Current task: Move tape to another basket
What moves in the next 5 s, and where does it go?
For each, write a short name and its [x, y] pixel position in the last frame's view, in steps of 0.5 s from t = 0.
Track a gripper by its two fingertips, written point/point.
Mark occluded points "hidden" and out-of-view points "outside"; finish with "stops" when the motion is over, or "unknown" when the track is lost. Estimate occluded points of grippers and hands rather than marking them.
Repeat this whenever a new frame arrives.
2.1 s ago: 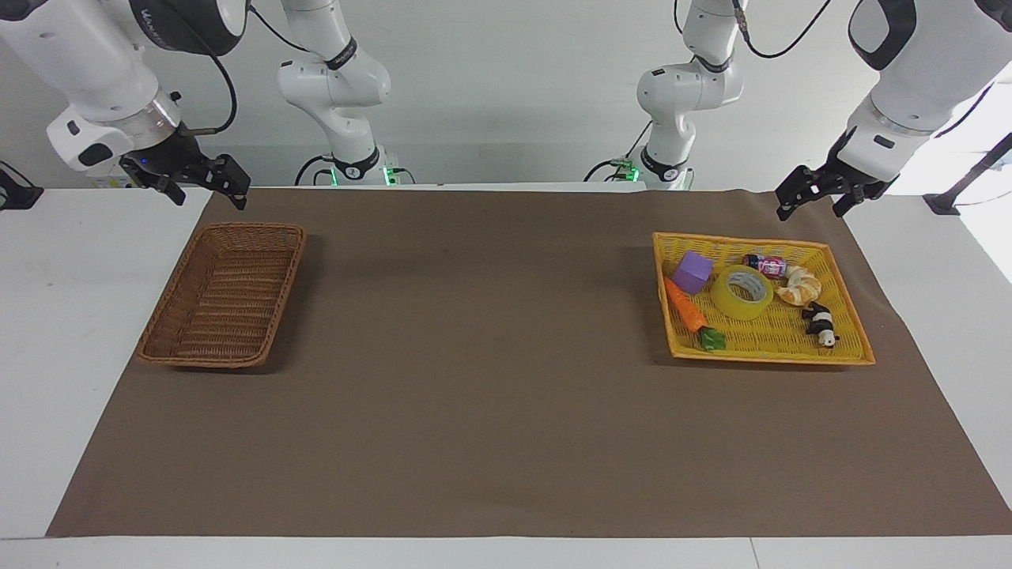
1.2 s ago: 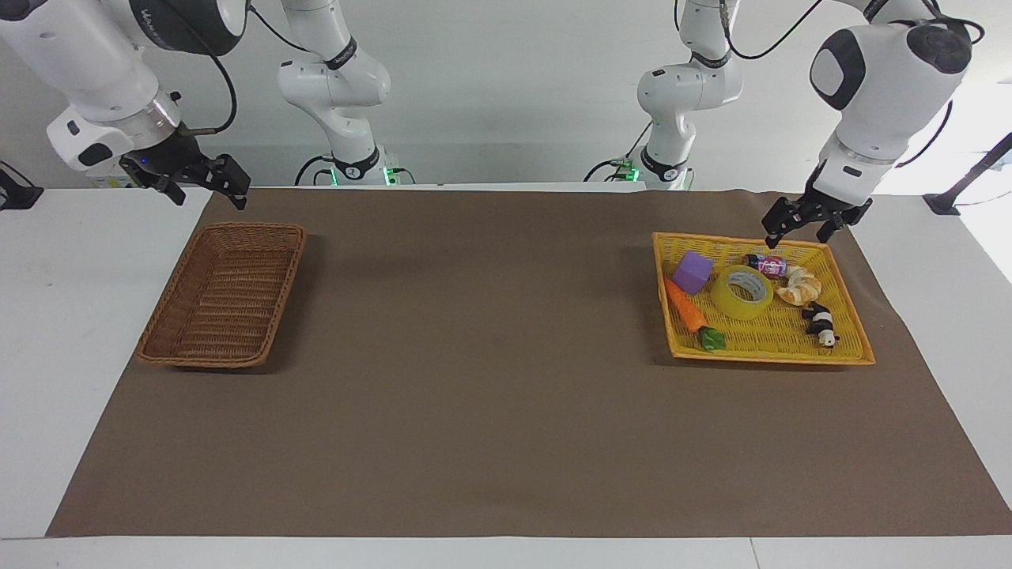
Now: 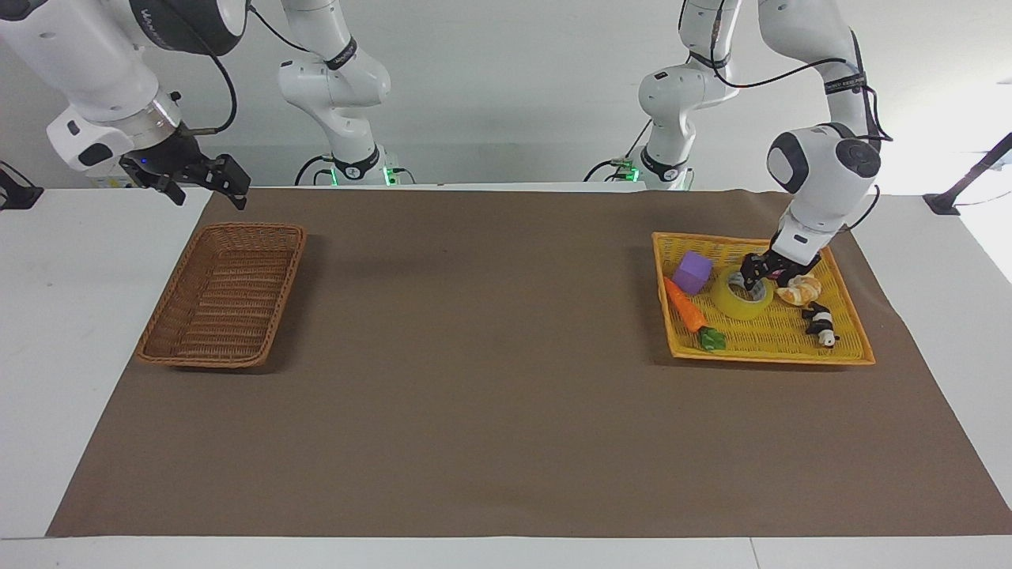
yellow tape roll: [742, 291] [742, 291] [742, 291] [742, 290] [712, 274] [642, 247] [583, 238] [567, 236] stops
robot's left gripper: [750, 289]/[781, 286] [749, 292]/[772, 290] [746, 302]/[768, 300] [748, 303]/[763, 302] [759, 285]/[769, 285] [603, 245]/[612, 245] [580, 246]/[590, 246] stops
robot's right gripper: [183, 200]/[240, 204] [183, 200]/[240, 204] [183, 200]/[240, 204] [183, 200]/[240, 204] [183, 200]/[240, 204] [183, 200]/[240, 204] [179, 201]/[236, 203] [297, 227]/[335, 205] [452, 249]/[476, 225] [526, 245]/[551, 225] [531, 245]/[557, 227]

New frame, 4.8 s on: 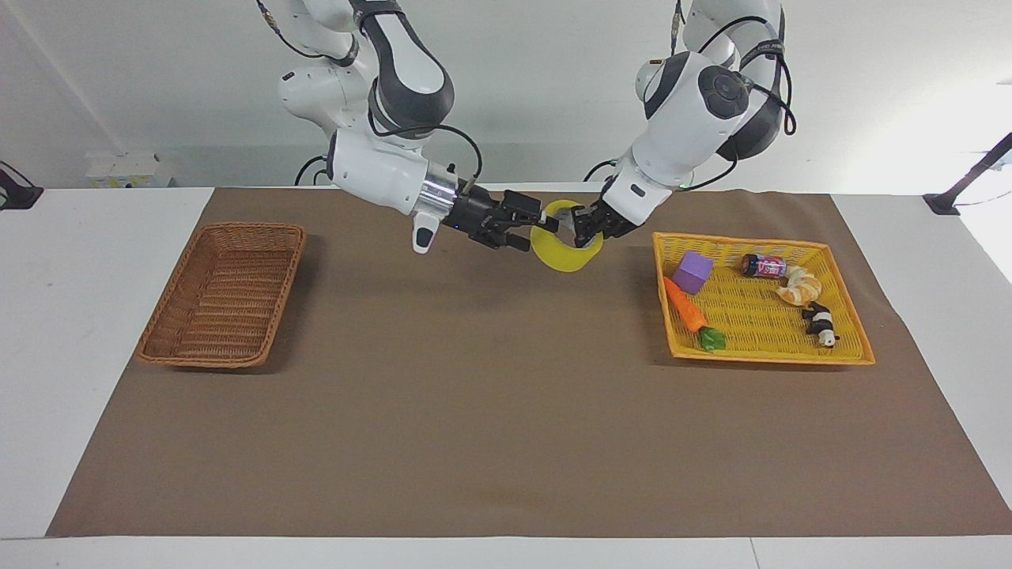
yellow tape roll: [566, 236] [566, 236] [566, 236] [565, 240] [539, 254] [430, 274] [268, 254] [240, 264] [244, 271] stops
robot's left gripper: [578, 246]/[588, 246] [578, 246]/[588, 246] [578, 246]/[587, 246] [575, 240]/[600, 241] [707, 233]/[753, 228] [805, 235]/[852, 234] [837, 233]/[883, 227] [831, 234]/[878, 228] [814, 235]/[863, 232] [782, 235]/[835, 236] [773, 238]/[827, 240]
robot's right gripper: [530, 245]/[556, 227] [534, 243]/[560, 225] [543, 241]/[559, 230] [543, 242]/[558, 231] [528, 247]/[543, 237] [399, 271]/[412, 260] [244, 250]/[257, 236] [227, 264]/[237, 250] [228, 270]/[238, 256] stops

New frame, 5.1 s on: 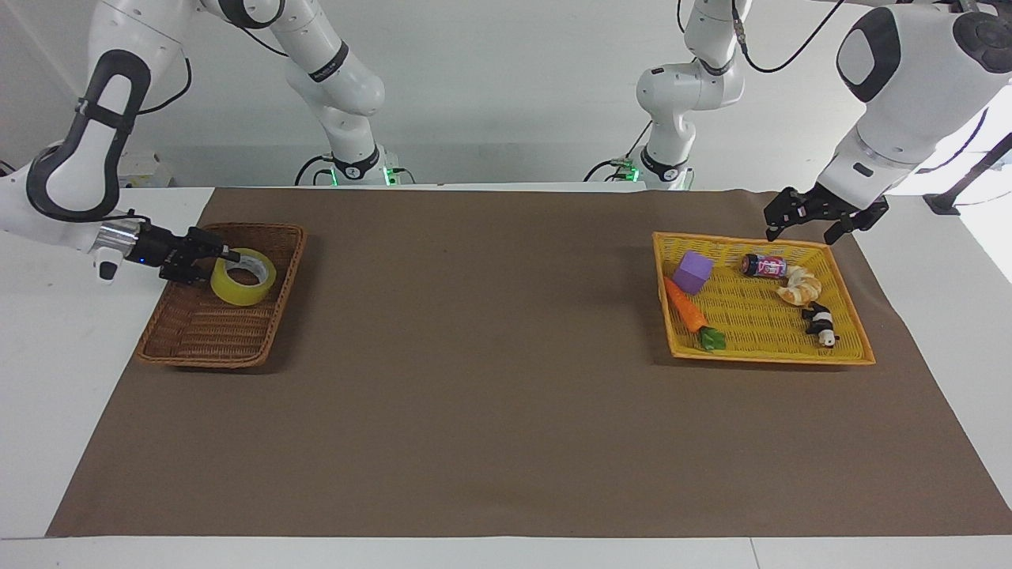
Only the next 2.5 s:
robot's right gripper: [226, 276]/[240, 260] [193, 288]/[220, 263] [168, 261]/[215, 242] [169, 222]/[227, 214] [170, 203]/[228, 203] [173, 200]/[231, 201]

